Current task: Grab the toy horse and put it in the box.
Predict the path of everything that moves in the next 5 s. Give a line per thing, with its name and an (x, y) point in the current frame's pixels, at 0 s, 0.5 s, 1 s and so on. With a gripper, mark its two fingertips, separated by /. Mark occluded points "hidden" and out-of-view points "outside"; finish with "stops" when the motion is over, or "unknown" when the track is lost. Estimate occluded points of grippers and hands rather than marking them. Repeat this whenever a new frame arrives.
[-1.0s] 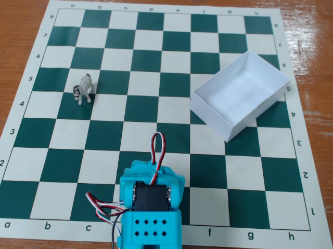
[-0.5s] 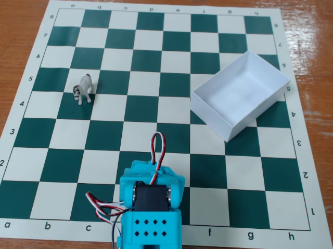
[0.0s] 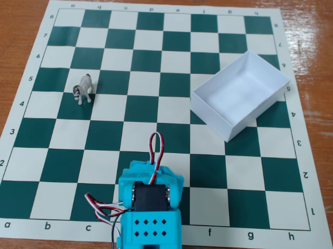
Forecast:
gray toy horse: (83, 89) (83, 89) (83, 89) hidden (83, 89) hidden hidden (91, 89) (102, 90) hidden hidden
gripper: outside outside outside (136, 223)/(188, 216) (123, 181)/(170, 171) (117, 160)/(160, 152) (110, 158)/(150, 149) (110, 159)/(134, 154) (116, 160)/(119, 159) (135, 155)/(139, 155) (202, 133)/(204, 134)

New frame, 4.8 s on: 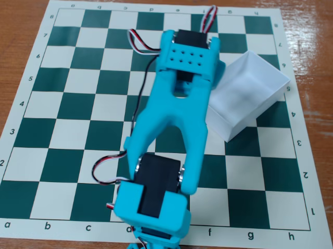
gray toy horse: hidden (248, 71) hidden (227, 103) stops
gripper: (171, 150)/(174, 152) (234, 93)/(236, 94) (238, 88)/(272, 104) (188, 141)/(227, 157) (152, 244)/outside outside stops

